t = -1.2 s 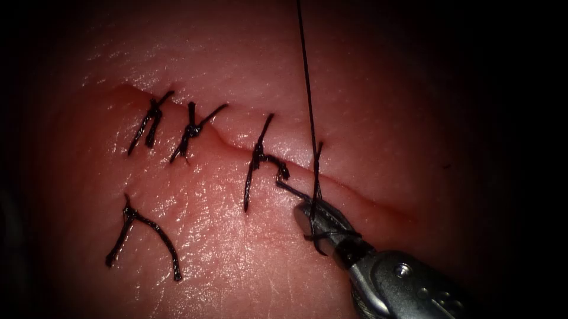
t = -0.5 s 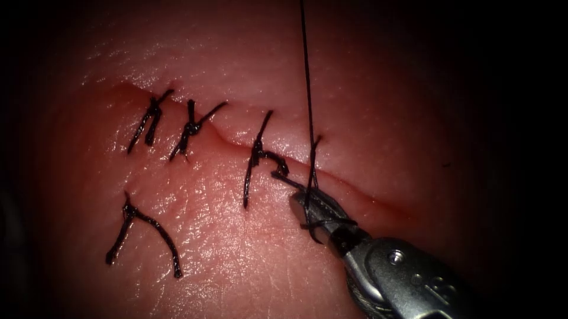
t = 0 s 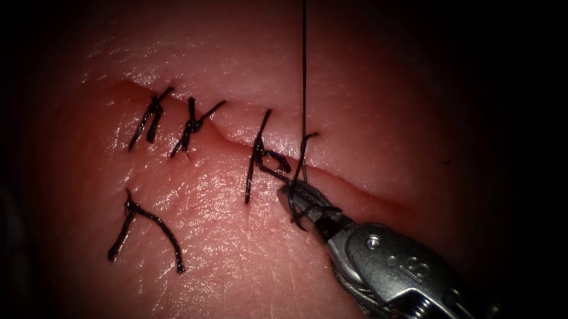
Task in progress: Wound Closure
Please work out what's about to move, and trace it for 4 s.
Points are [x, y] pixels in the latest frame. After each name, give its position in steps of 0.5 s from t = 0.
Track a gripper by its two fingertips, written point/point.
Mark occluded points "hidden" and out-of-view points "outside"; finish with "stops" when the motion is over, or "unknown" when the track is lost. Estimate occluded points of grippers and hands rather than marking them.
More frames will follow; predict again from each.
black suture thread: [304, 146] [307, 144] [310, 141] [313, 134] [317, 124] [321, 124] [316, 136] [309, 149] [306, 152]
right gripper: [278, 191]/[287, 183] [278, 192]/[287, 183] [279, 192]/[288, 183] [280, 195]/[289, 186] [284, 205]/[294, 195] [286, 207]/[297, 197] [269, 228]/[278, 216] [249, 252]/[256, 238] [242, 261]/[248, 247]

